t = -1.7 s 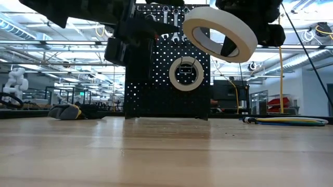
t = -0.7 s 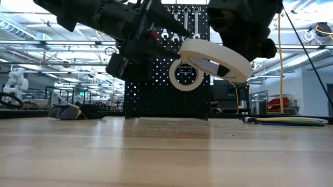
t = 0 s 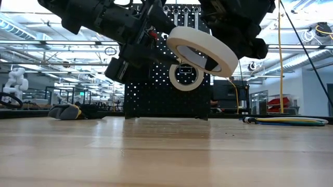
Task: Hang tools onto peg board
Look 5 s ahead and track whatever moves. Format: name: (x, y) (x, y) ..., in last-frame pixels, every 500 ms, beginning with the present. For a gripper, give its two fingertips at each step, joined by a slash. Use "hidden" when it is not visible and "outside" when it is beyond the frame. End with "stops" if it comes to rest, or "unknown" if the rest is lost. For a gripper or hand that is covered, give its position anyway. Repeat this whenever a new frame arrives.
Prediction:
beige masking tape roll: (202, 52) (200, 52) (197, 53) (196, 35) (194, 13) (199, 3) (202, 19) (193, 41) (191, 53) (189, 64) (187, 71)
robot's left gripper: (178, 61)/(188, 41) (180, 59)/(183, 52) (180, 59)/(182, 52) outside outside outside (142, 14)/(143, 2) (140, 18)/(141, 7) (139, 21)/(141, 10) (143, 14)/(145, 1) (143, 14)/(145, 1)
robot's right gripper: (208, 70)/(211, 73) (206, 72)/(210, 75) (220, 9)/(226, 34) outside outside outside (218, 13)/(218, 17) (201, 40)/(202, 43) (200, 56)/(201, 58) (202, 60)/(203, 62) (204, 61)/(208, 66)

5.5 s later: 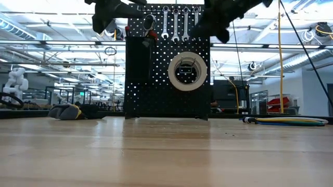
robot's left gripper: (143, 15)/(145, 3) (143, 17)/(145, 5) (143, 17)/(145, 6) (142, 19)/(144, 8) (142, 19)/(144, 9) (141, 16)/(143, 4) (140, 14)/(141, 1) (140, 15)/(142, 3) (139, 31)/(141, 21) (156, 35)/(158, 24) (163, 30)/(165, 18)
robot's right gripper: (191, 33)/(192, 36) (190, 50)/(190, 50) (187, 58)/(188, 58) (188, 53)/(188, 53) (200, 27)/(200, 27) (196, 52)/(196, 52) (194, 56)/(194, 56) (192, 45)/(192, 45) (263, 7)/(263, 7) outside outside

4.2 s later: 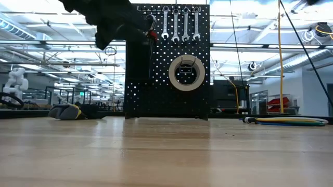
beige masking tape roll: hidden hidden hidden hidden (266, 75) (189, 63) (193, 70) (189, 68) (184, 68) (181, 74) (176, 83)
robot's left gripper: (145, 37)/(148, 28) (159, 35)/(162, 24) (163, 30)/(166, 18) (164, 30)/(167, 17) (165, 28)/(170, 13) (161, 50)/(168, 34) (163, 59)/(171, 43) (160, 64)/(169, 46) (156, 76)/(169, 53) (161, 71)/(166, 62) (158, 76)/(161, 71)
robot's right gripper: outside outside outside outside (273, 89)/(275, 90) (197, 76)/(199, 78) (195, 81)/(197, 83) (196, 81)/(198, 82) (194, 79)/(196, 80) (192, 80)/(194, 82) (190, 73)/(199, 80)

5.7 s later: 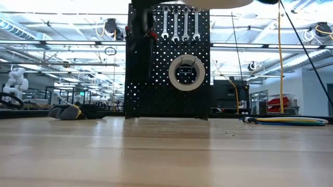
beige masking tape roll: (216, 0) hidden hidden hidden hidden hidden (184, 19) (189, 22) (189, 23) (188, 25) (190, 19)
robot's left gripper: outside outside outside outside outside outside (169, 12)/(171, 8) (176, 14)/(177, 10) (175, 17)/(176, 13) (174, 19)/(174, 15) (176, 14)/(177, 10)
robot's right gripper: outside outside outside outside outside outside outside outside/(212, 11) (208, 4)/(206, 18) outside/(210, 8) outside/(211, 12)

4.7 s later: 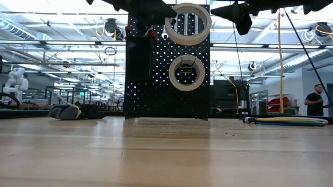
beige masking tape roll: (188, 24) (191, 16) (190, 20) (190, 20) (190, 19) (191, 17) (191, 18) (191, 20) (192, 27) (195, 37) (194, 47)
robot's left gripper: (174, 19)/(174, 15) (177, 12)/(177, 8) (176, 14)/(177, 10) (176, 16)/(176, 12) (176, 15)/(177, 11) (177, 13)/(177, 9) (177, 13)/(177, 10) (177, 16)/(177, 10) (168, 26)/(170, 15) (153, 12)/(152, 0) (147, 13)/(148, 3)
robot's right gripper: outside/(211, 10) (211, 1)/(210, 13) outside/(208, 11) outside/(209, 12) outside/(207, 14) (207, 4)/(205, 18) (204, 8)/(203, 18) (203, 16)/(203, 21) (204, 21)/(204, 25) (207, 31)/(208, 34) (205, 43)/(206, 46)

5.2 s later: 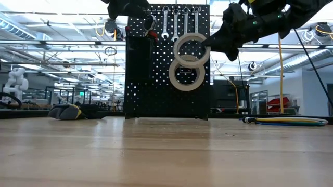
beige masking tape roll: (192, 50) (190, 67) (188, 71) stops
robot's left gripper: (146, 15)/(148, 5) (146, 17)/(148, 7) (146, 18)/(147, 8) (140, 18)/(141, 8) (140, 18)/(140, 8) (141, 16)/(142, 6) (142, 15)/(143, 5) (141, 16)/(142, 5) (141, 16)/(142, 6) stops
robot's right gripper: (202, 44)/(203, 47) (199, 59)/(200, 61) (199, 60)/(202, 66) (199, 61)/(202, 66) (205, 58)/(208, 62) (206, 29)/(208, 36) (197, 32)/(197, 33) (185, 44)/(185, 44) (189, 50)/(189, 50) (188, 54)/(188, 54) (189, 43)/(189, 43)

